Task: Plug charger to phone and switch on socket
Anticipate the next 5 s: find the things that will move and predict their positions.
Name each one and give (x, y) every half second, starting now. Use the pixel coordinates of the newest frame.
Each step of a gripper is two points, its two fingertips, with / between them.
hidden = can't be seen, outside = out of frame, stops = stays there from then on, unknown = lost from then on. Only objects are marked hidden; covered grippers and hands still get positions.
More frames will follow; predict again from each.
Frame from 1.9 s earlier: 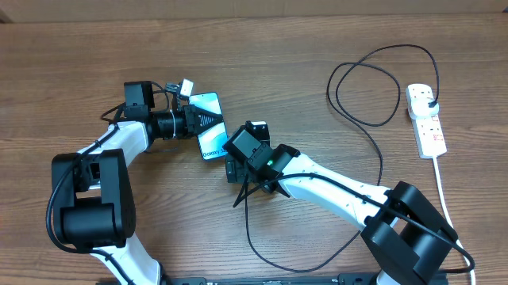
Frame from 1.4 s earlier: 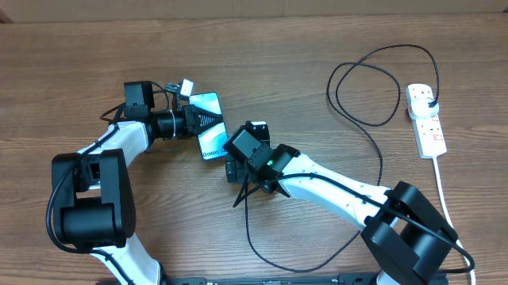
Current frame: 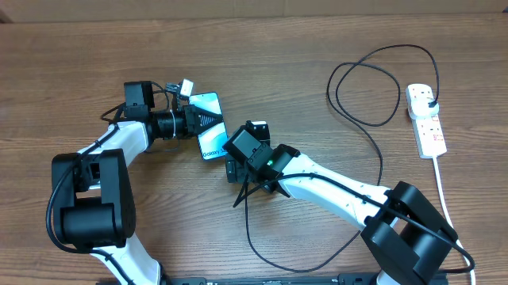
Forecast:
robot's right gripper: (234, 165)/(268, 162) (235, 167)/(271, 163) (236, 166)/(272, 163) (239, 168)/(275, 165) (241, 180)/(263, 180) (245, 195)/(264, 197) (240, 197)/(264, 199) (241, 196)/(261, 198) (243, 197)/(260, 198) (245, 196)/(258, 197) (244, 190)/(254, 191)

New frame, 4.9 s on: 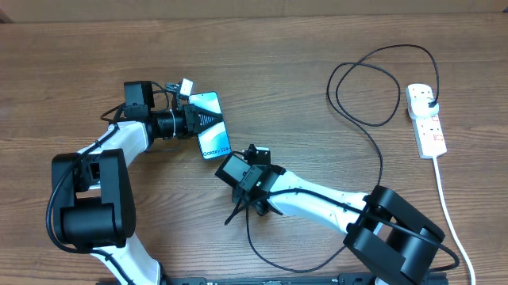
robot's right gripper: (245, 189)/(255, 190) (246, 194)/(254, 194) (252, 195)/(252, 195) (251, 197)/(251, 197) (244, 186)/(244, 186) (239, 168)/(239, 168) (243, 184)/(243, 184) (250, 195)/(250, 195) stops

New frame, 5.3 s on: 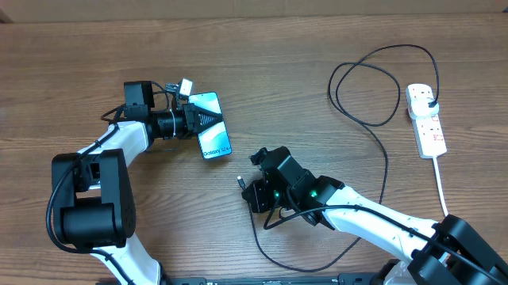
robot's right gripper: (246, 194)/(246, 194) (240, 195)/(240, 195) (235, 196)/(235, 196) (229, 191)/(229, 191) (225, 181)/(225, 181) (227, 175)/(227, 175) (226, 176)/(226, 176) (226, 176)/(226, 176) stops

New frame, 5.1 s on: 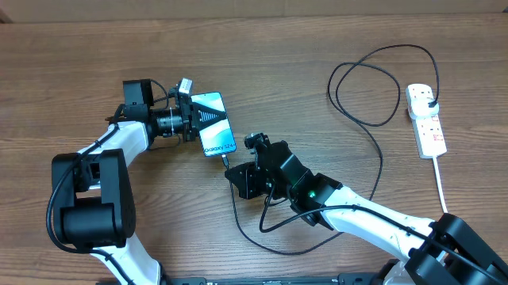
robot's right gripper: (229, 173)/(229, 173) (228, 173)/(228, 173) (226, 173)/(226, 173) (220, 177)/(220, 177) (227, 170)/(227, 170) (232, 167)/(232, 167) (230, 170)/(230, 170) (245, 189)/(245, 189) (270, 200)/(270, 200) (262, 193)/(268, 194) (261, 191)/(268, 192)

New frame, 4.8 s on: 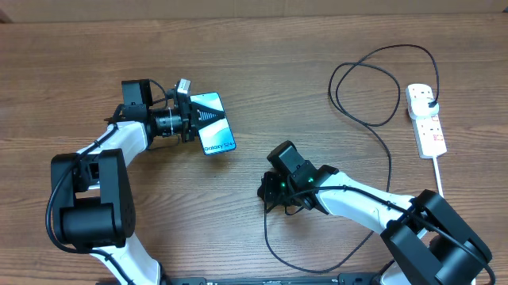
robot's right gripper: (262, 193)/(267, 194) (260, 189)/(268, 190) (266, 190)/(266, 190) (229, 181)/(229, 181) (224, 178)/(224, 178) (224, 167)/(224, 167) (224, 167)/(224, 167) (225, 165)/(225, 165) (227, 164)/(227, 164) stops

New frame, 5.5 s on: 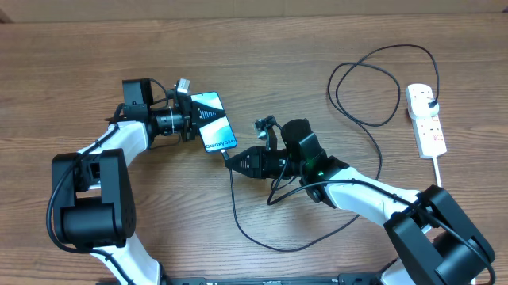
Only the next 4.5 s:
blue-screen Galaxy phone: (214, 122) (214, 121) (214, 120) (215, 120) (215, 119) (216, 119) (217, 120) (216, 121) (219, 124) (225, 127)
robot's left gripper: (224, 114)/(224, 114) (224, 114)/(224, 113) (224, 113)/(224, 113) (225, 112)/(225, 112) (226, 111)/(226, 111) (228, 110)/(228, 110) (229, 113)/(229, 113) (229, 115)/(229, 115) (229, 114)/(229, 114) (242, 123)/(242, 122)
robot's right gripper: (229, 161)/(229, 161) (229, 160)/(229, 160) (229, 159)/(229, 159) (229, 157)/(229, 157) (229, 156)/(229, 156) (232, 157)/(232, 157) (229, 160)/(229, 160) (228, 161)/(228, 161) (227, 160)/(227, 160) (230, 144)/(243, 147)

